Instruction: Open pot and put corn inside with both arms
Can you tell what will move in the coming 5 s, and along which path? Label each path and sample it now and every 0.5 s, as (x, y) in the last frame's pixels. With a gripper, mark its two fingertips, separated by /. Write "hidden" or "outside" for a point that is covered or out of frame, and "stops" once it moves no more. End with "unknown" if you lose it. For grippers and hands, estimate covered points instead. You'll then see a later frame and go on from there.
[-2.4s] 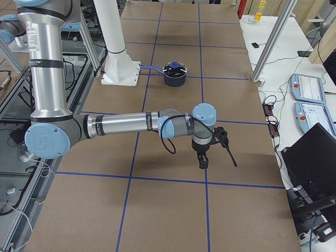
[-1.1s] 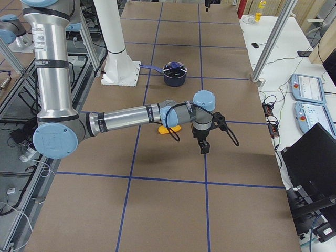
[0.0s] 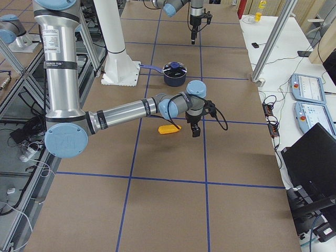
yellow corn cob: (170, 129) (170, 129) (170, 129) (170, 129) (169, 129) (169, 128) (172, 126) (174, 123) stops
right gripper: (196, 137)/(195, 133) (187, 132)/(185, 129) (180, 129)/(178, 126) (176, 131)/(175, 128) (173, 132)/(171, 128) (171, 132)/(169, 128) (173, 129)/(171, 126) (175, 127)/(173, 123) stops
left gripper: (193, 44)/(193, 42) (183, 52)/(183, 50) (176, 58)/(176, 56) (176, 61)/(176, 59) (176, 62)/(176, 60) (176, 62)/(176, 60) (176, 64)/(177, 62) (175, 66)/(177, 64) (174, 67)/(175, 65) stops

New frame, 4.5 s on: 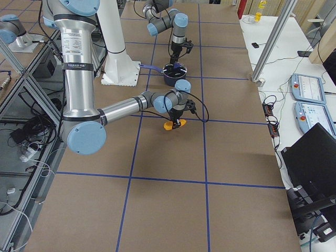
yellow corn cob: (175, 124) (175, 124) (175, 124) (176, 122) (180, 105) (184, 89) (180, 84) (176, 79) (174, 76) stops
glass lid with blue knob: (175, 69) (175, 69) (175, 68) (176, 68) (179, 61) (182, 53) (186, 47) (189, 40) (191, 36) (188, 36) (185, 37)
right gripper: (176, 128)/(174, 124) (176, 128)/(174, 124) (177, 127)/(175, 124) (177, 126)/(175, 122) (182, 108)/(180, 105) (185, 91)/(183, 88) (182, 82)/(180, 79) (179, 72)/(177, 70) (180, 68)/(178, 66) (190, 73)/(188, 71) (200, 77)/(198, 75)
left gripper: (172, 68)/(173, 66) (171, 67)/(172, 65) (172, 66)/(173, 64) (172, 65)/(173, 63) (176, 58)/(177, 56) (181, 50)/(182, 48) (184, 43)/(185, 41) (188, 37)/(189, 35) (189, 33)/(190, 31) (186, 33)/(187, 31) (184, 34)/(185, 32)

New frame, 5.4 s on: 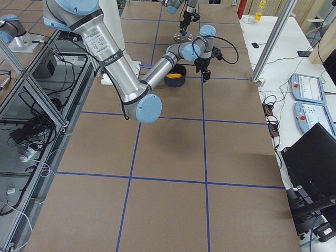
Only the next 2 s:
right gripper: (207, 81)/(205, 79) (217, 92)/(214, 90) (226, 104)/(224, 101) (231, 119)/(229, 116) (211, 153)/(211, 150)

